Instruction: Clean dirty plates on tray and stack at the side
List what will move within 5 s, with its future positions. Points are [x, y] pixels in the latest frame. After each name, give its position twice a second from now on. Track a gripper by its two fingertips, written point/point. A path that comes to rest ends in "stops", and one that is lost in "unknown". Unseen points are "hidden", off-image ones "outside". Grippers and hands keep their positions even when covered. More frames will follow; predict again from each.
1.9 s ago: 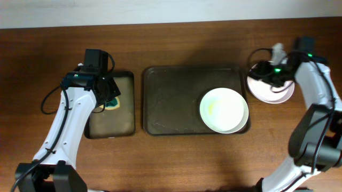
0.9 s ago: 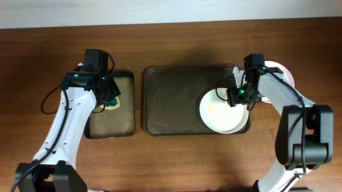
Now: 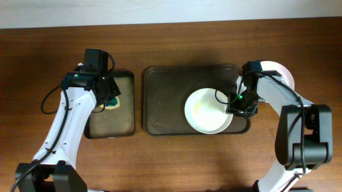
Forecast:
pale cream plate: [209, 111] [203, 110] [193, 109] [190, 108] [189, 107] [183, 106] [184, 106] [187, 106] [183, 108] stops
green and yellow sponge: [110, 97] [115, 91] [144, 91] [176, 101] [187, 104] [174, 105] [179, 98] [188, 95] [171, 97] [176, 95] [174, 103]
robot's left gripper: [106, 95]/[106, 95] [113, 92]/[113, 92] [140, 91]/[140, 91] [177, 100]/[177, 100] [189, 103]/[189, 103] [163, 105]/[163, 105] [172, 88]/[172, 88] [190, 94]/[190, 94] [165, 98]/[165, 98] [174, 95]/[174, 95] [187, 108]/[187, 108]
robot's right gripper: [227, 113]/[236, 115] [218, 109]/[224, 110] [213, 108]/[213, 108] [211, 105]/[211, 105] [210, 104]/[210, 104] [206, 105]/[206, 105] stops

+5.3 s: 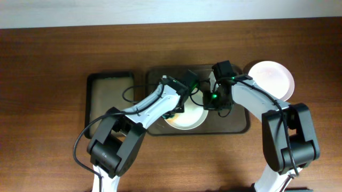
pale cream plate: [184, 107] [185, 107] [185, 92] [198, 86] [207, 82] [208, 77] [222, 72] [224, 71] [244, 69] [273, 67] [273, 77]
green and yellow sponge: [173, 108] [143, 90] [119, 93] [116, 103] stops
robot's left gripper: [165, 108]/[165, 108] [138, 90]/[138, 90] [115, 93]/[115, 93] [103, 104]/[127, 95] [102, 85]/[127, 73] stops
robot's right gripper: [207, 106]/[207, 106] [208, 106]/[208, 106] [209, 86]/[209, 86] [221, 78]/[221, 78] [209, 69]/[209, 69] [212, 66]/[212, 66] [239, 65]/[239, 65] [224, 62]/[224, 61] [276, 69]/[276, 69] [298, 80]/[298, 80] [291, 80]/[304, 89]

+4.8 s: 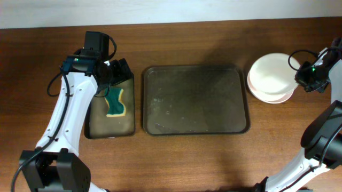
pale cream plate: [275, 74] [271, 81] stops
robot's right gripper: [297, 82]/[299, 84] [287, 84]/[303, 94] [267, 98]/[295, 109] [249, 121]/[275, 129] [244, 113]/[270, 118] [230, 126]/[255, 118] [228, 124]/[254, 114] [230, 119]/[256, 110] [235, 118]/[262, 114] stops

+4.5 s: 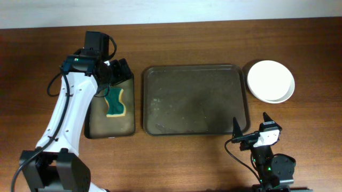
robot's left gripper: [103, 85]/[127, 73] [103, 85]/[127, 73] [99, 88]/[125, 81] [90, 93]/[121, 97] [88, 109]/[120, 112] [85, 114]/[117, 115] [81, 123]/[111, 120] [78, 125]/[107, 119] stops

